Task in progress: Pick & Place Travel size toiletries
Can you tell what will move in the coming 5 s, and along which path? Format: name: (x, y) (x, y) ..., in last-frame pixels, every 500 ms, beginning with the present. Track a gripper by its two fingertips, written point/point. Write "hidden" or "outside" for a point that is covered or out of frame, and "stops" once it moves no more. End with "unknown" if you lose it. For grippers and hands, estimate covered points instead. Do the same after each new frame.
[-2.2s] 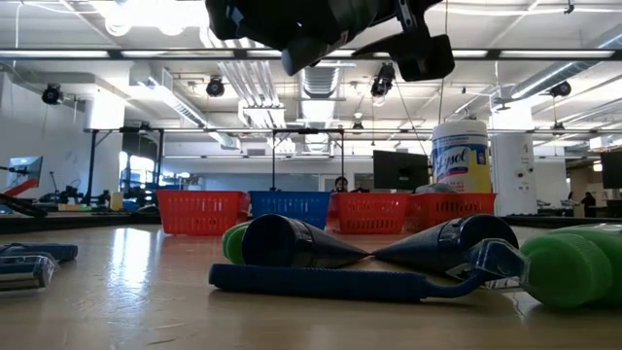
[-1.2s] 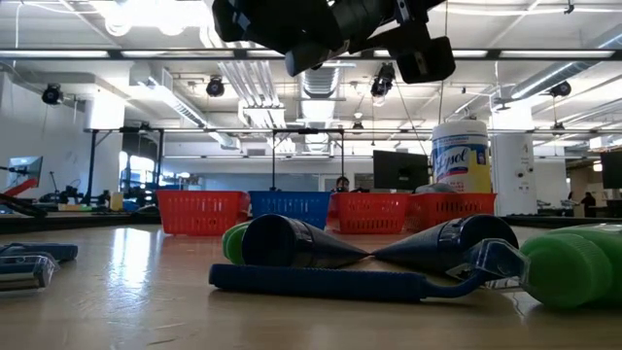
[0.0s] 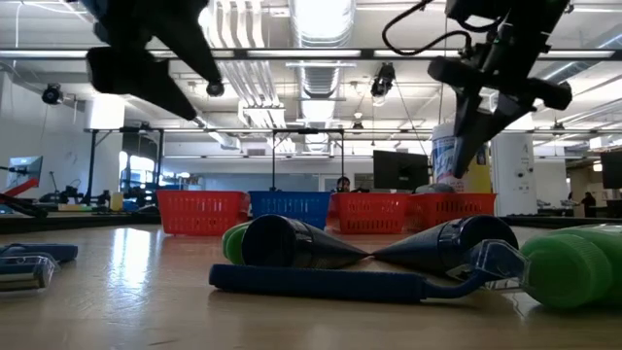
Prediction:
small grey toiletry bottle: (466, 153) (452, 172) (452, 179) stops
blue disposable razor: (27, 263) (27, 263) (27, 263) (27, 263) (27, 263) (27, 263) (49, 262) (113, 209) (183, 142) (192, 158) hidden
robot's left gripper: (195, 111)/(218, 78) (161, 116)/(175, 86) (161, 121)/(178, 93) (157, 126)/(170, 95) (123, 162)/(58, 146) (113, 219)/(5, 219) (75, 267)/(23, 273) (77, 210)/(73, 210) (193, 123)/(194, 121) (198, 161)/(199, 160) (206, 190)/(211, 186)
robot's right gripper: (458, 135)/(481, 140) (441, 150)/(466, 155) (425, 168)/(454, 169) (421, 166)/(457, 169) (426, 127)/(463, 153) (451, 105)/(493, 141) (451, 104)/(495, 141) (436, 88)/(472, 121) (412, 89)/(446, 115) (406, 100)/(439, 121) (411, 105)/(438, 122)

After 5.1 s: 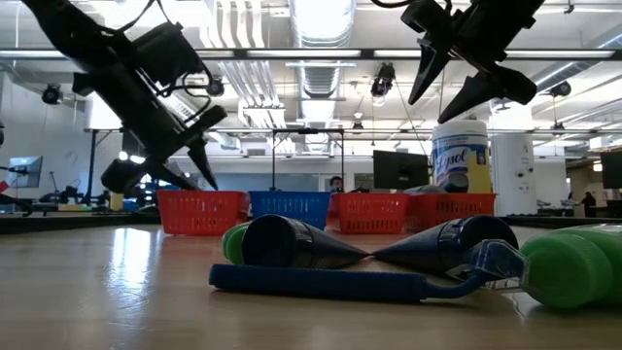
blue disposable razor: (369, 279) (369, 279) (369, 279) (369, 279) (346, 279) (274, 278) (274, 278) (274, 278) (274, 278) (274, 278) (297, 277)
green travel bottle: (585, 265) (585, 265) (585, 265) (583, 262) (567, 247) (494, 208) (385, 150) hidden hidden hidden hidden
green travel bottle: (248, 242) (248, 242) (248, 242) (248, 242) (248, 242) (248, 242) (248, 242) (248, 242) (248, 242) (248, 242) (262, 239)
dark blue tube: (296, 244) (296, 244) (296, 244) (296, 244) (296, 244) (296, 244) (296, 244) (296, 244) (296, 244) (296, 244) (326, 245)
dark blue tube: (454, 246) (454, 246) (454, 246) (454, 246) (444, 245) (411, 243) stops
robot's left gripper: (205, 190)/(214, 184) (226, 136)/(240, 119) (199, 105)/(202, 84) (191, 101)/(191, 78) (190, 103)/(191, 80) (190, 103)/(191, 80) (197, 104)/(200, 84) (194, 104)/(193, 84) (219, 127)/(193, 114) (262, 187)/(219, 197) (291, 224)/(248, 236)
robot's right gripper: (411, 105)/(438, 122) (423, 107)/(452, 134) (541, 117)/(529, 158) outside/(585, 210) outside/(560, 279) (554, 173)/(526, 179) (372, 153)/(387, 162) (354, 171)/(380, 182) (387, 115)/(417, 136) (487, 74)/(517, 105) (504, 67)/(526, 100)

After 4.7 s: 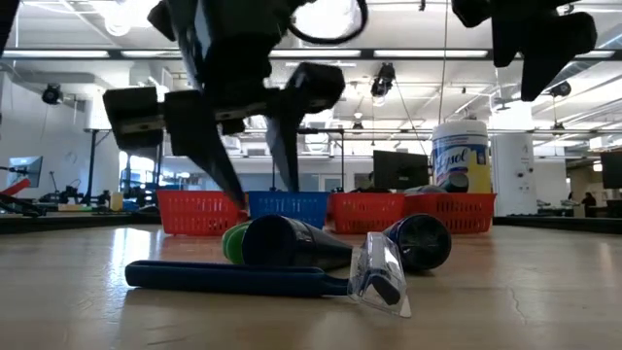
blue disposable razor: (274, 278) (312, 276) stops
green travel bottle: (248, 242) (272, 237) (282, 166) (292, 95) (302, 23) (308, 13) (318, 8) (332, 10) (344, 44) (354, 99) (363, 143)
dark blue tube: (296, 244) (346, 246) stops
robot's left gripper: (291, 190)/(249, 202) (282, 248)/(239, 259) (257, 226)/(234, 230) (296, 59)/(296, 53) (290, 51)/(288, 40) (304, 28)/(302, 13) (323, 23)/(321, 6) (331, 29)/(330, 12) (332, 34)/(331, 17) (293, 93)/(298, 70) (242, 84)/(250, 63)
robot's right gripper: (501, 69)/(527, 102) (504, 67)/(525, 100) (495, 59)/(518, 96) outside/(402, 56) outside/(364, 37) outside/(354, 7) outside/(345, 12) outside/(355, 26) (354, 8)/(350, 33) (369, 63)/(373, 70) (359, 156)/(370, 157)

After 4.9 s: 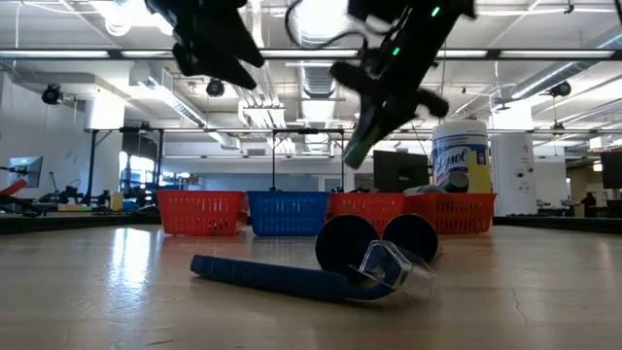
blue disposable razor: (317, 277) (317, 277) (317, 277) (316, 276) (300, 241) (248, 95) (214, 161) hidden hidden hidden hidden
dark blue tube: (347, 246) (347, 246) (347, 246) (349, 245) (355, 242) (354, 240) (354, 240) (354, 240) (354, 240) (354, 240) (335, 239)
dark blue tube: (410, 241) (410, 241) (410, 241) (413, 241) (423, 242) (423, 242) (423, 242) (423, 242) (423, 242) (423, 242) (412, 204)
robot's left gripper: (253, 83)/(261, 63) (194, 108)/(191, 82) (209, 147)/(185, 114) (271, 255)/(219, 259) (199, 278)/(199, 278) (243, 99)/(243, 99) (209, 163)/(209, 163) (194, 190)/(207, 186) (200, 139)/(215, 130) (196, 100)/(201, 86) (189, 98)/(191, 84)
robot's right gripper: (362, 139)/(373, 141) (350, 168)/(374, 171) (411, 121)/(440, 127) (463, 110)/(480, 119) (490, 115)/(503, 122) (467, 92)/(483, 100) (448, 81)/(469, 94) (441, 81)/(466, 112) (411, 136)/(469, 174) (397, 200)/(493, 214) (405, 259)/(476, 264)

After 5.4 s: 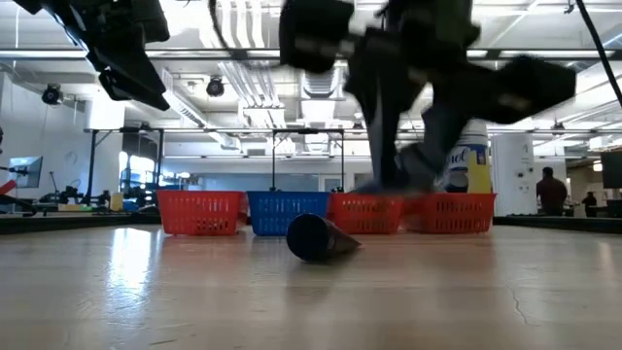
dark blue tube: (320, 238) (320, 238) (320, 238) (320, 238) (320, 238) (324, 234) (304, 176) hidden hidden hidden hidden
dark blue tube: (403, 173) (303, 113) (284, 169) hidden hidden hidden hidden hidden hidden hidden hidden
robot's left gripper: (167, 102)/(165, 89) (153, 107)/(152, 93) (155, 100)/(155, 85) (155, 100)/(155, 85) (154, 102)/(153, 87) (153, 103)/(152, 88) (151, 104)/(149, 90) (153, 105)/(152, 91) (156, 102)/(156, 89) (176, 74)/(170, 52) (174, 56)/(165, 29)
robot's right gripper: (389, 187)/(419, 194) (281, 114)/(297, 124) (272, 175)/(291, 183) (279, 146)/(319, 160) (270, 155)/(352, 172) (292, 243)/(352, 249) (284, 150)/(293, 153) (278, 173)/(295, 179) (284, 141)/(321, 150) (233, 46)/(274, 79) (241, 86)/(259, 105)

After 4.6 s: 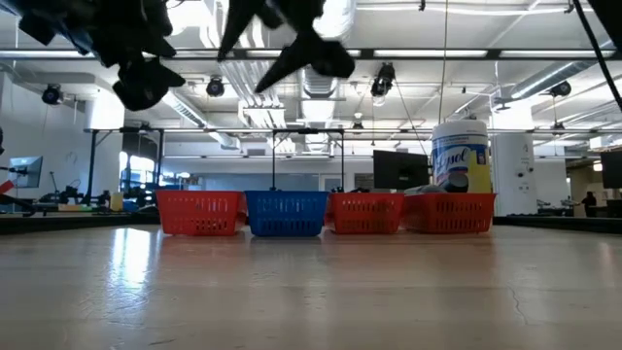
robot's left gripper: (181, 76)/(174, 52) (169, 53)/(160, 27) (172, 59)/(170, 39) (172, 60)/(171, 40) (159, 60)/(154, 38) (147, 109)/(139, 87) (110, 60)/(79, 31) (122, 56)/(92, 46) (142, 76)/(122, 69) stops
robot's right gripper: (225, 58)/(260, 88) (256, 84)/(272, 102) (367, 76)/(374, 87) (447, 73)/(451, 78) (443, 105)/(445, 110) (461, 161)/(465, 170) (470, 179)/(477, 189) (469, 177)/(478, 190) (468, 176)/(479, 191) (467, 175)/(479, 192) (472, 101)/(471, 118)

